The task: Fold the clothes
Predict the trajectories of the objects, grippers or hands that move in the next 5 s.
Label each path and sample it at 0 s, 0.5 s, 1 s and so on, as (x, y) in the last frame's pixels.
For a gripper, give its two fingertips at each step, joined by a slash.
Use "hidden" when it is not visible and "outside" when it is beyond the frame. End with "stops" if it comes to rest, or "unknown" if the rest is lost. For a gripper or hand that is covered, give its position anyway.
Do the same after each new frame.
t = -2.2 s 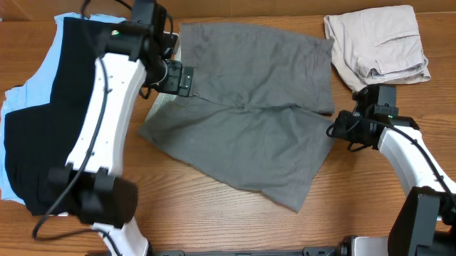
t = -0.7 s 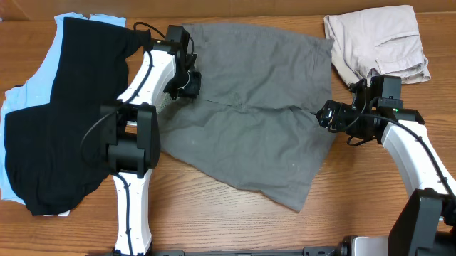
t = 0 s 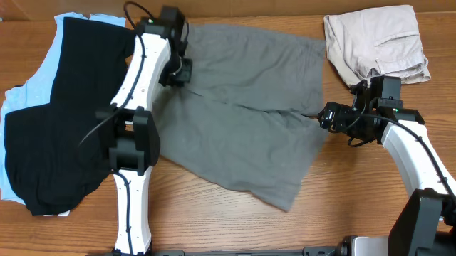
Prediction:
grey shorts: (241, 109) (226, 108) (213, 106) (208, 106) (208, 106) (208, 106) (211, 105) (220, 104) (231, 102) stops
robot's left gripper: (174, 83)/(180, 84) (157, 82)/(159, 82) (133, 84)/(144, 83) (103, 88)/(138, 83) (100, 47)/(139, 40) (98, 43)/(138, 37) (98, 43)/(138, 37) (109, 47)/(149, 43) (109, 48)/(149, 44) (105, 62)/(152, 57) (103, 138)/(141, 114)
robot's right gripper: (319, 117)/(348, 126) (319, 117)/(348, 126) (319, 117)/(348, 126) (314, 120)/(342, 129) (276, 123)/(300, 123) (267, 106)/(269, 105) (270, 114)/(271, 114) (305, 104)/(306, 104) (312, 78)/(321, 80) (322, 73)/(353, 77) (319, 112)/(358, 126)

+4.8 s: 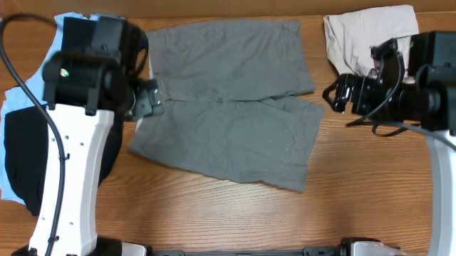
grey shorts: (231, 102) (231, 102) (231, 102) (231, 102) (231, 102) (231, 102) (231, 100) (228, 97) (236, 114) (234, 121) (227, 117)
robot's left gripper: (104, 120)/(148, 107) (118, 150)/(139, 120) (131, 158)/(141, 132) (142, 140)/(142, 140) (142, 137)/(142, 136) (143, 138)/(143, 136) (147, 146)/(147, 146) (135, 136)/(135, 136) (130, 159)/(130, 159) (131, 155)/(132, 154) (122, 130)/(123, 130)
robot's right gripper: (324, 99)/(360, 107) (306, 128)/(340, 145) (291, 142)/(323, 154) (295, 158)/(319, 173) (295, 179)/(313, 193) (285, 182)/(297, 191) (304, 177)/(304, 177) (332, 116)/(332, 116) (349, 120)/(350, 120) (327, 79)/(327, 79) (298, 60)/(298, 60)

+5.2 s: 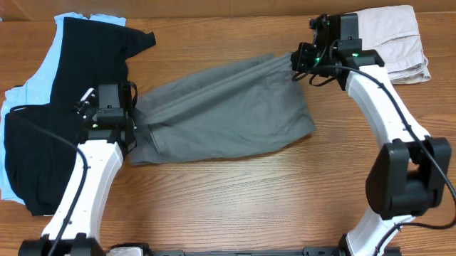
grey shorts: (224, 114) (217, 110) (211, 109) (211, 109) (220, 110) (230, 111) (252, 111) (262, 110) (266, 109) (277, 107) (259, 111)
robot's left gripper: (121, 120)/(121, 120) (118, 112)/(118, 112) (97, 118)/(124, 96) (123, 120)/(154, 104) (130, 119)/(161, 105) (135, 118)/(166, 105) (141, 120)/(173, 108) (157, 142)/(185, 133) (181, 125)/(206, 118) (197, 120)/(197, 120) (167, 131)/(168, 130)
robot's right gripper: (294, 57)/(294, 57) (278, 55)/(278, 55) (272, 48)/(299, 52) (281, 88)/(301, 93) (284, 112)/(305, 119) (298, 113)/(298, 113) (345, 117)/(345, 117) (339, 92)/(355, 104) (345, 75)/(362, 87) (332, 75)/(343, 82) (327, 78)/(334, 81)

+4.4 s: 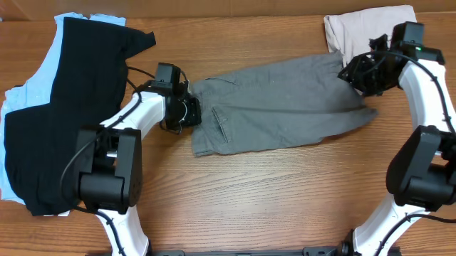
grey shorts: (281, 106) (263, 110) (245, 114) (227, 118) stops
robot's left gripper: (198, 121)/(199, 121) (176, 129)/(176, 129) (150, 108)/(150, 108) (134, 114)/(166, 110) (143, 122)/(173, 119) (145, 122)/(174, 120) (145, 122)/(174, 119) (135, 117)/(167, 114) (134, 120)/(164, 116) (150, 114)/(159, 112) (156, 119)/(157, 119)
robot's right gripper: (337, 76)/(348, 82) (327, 78)/(335, 81) (302, 97)/(302, 97) (296, 116)/(297, 116) stops

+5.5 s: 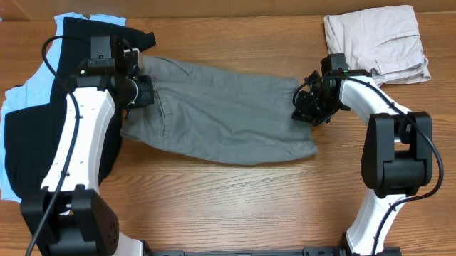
grey shorts: (221, 114) (242, 116) (261, 116) (263, 116) (264, 117) (264, 117) (264, 117) (263, 116) (263, 116) (254, 102) (288, 71)
robot's left gripper: (146, 96)/(147, 96) (202, 90)/(202, 90) (253, 90)/(253, 90) (270, 93)/(272, 93) (256, 96)/(287, 96) (202, 77)/(236, 77) (185, 85)/(219, 87) stops
robot's right gripper: (293, 117)/(295, 117) (293, 117)/(294, 118) (293, 117)/(294, 117) (293, 117)/(294, 117) (291, 114)/(296, 116) (312, 99)/(333, 113) (290, 104)/(312, 112) (284, 113)/(310, 117) (288, 118)/(295, 120) (275, 108)/(276, 108) (310, 60)/(310, 61)

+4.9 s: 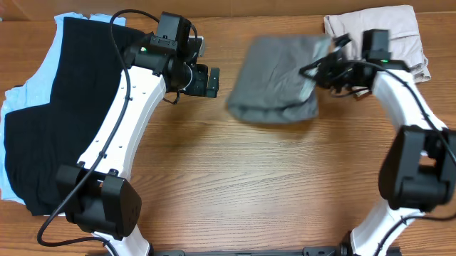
grey shorts: (277, 79) (329, 40) (351, 22) (361, 31) (368, 37) (367, 38) stops
robot's left gripper: (184, 84)/(218, 86) (184, 84)/(218, 86) (177, 88)/(212, 91) (175, 84)/(210, 87) (175, 80)/(210, 83) (176, 78)/(211, 81) (177, 73)/(212, 76) stops
robot's right gripper: (301, 71)/(301, 71) (345, 17)/(345, 17) outside (385, 6)/(385, 6) (395, 35)/(398, 44) (409, 37)/(425, 55) (376, 9)/(410, 12) (366, 44)/(396, 51) outside outside outside

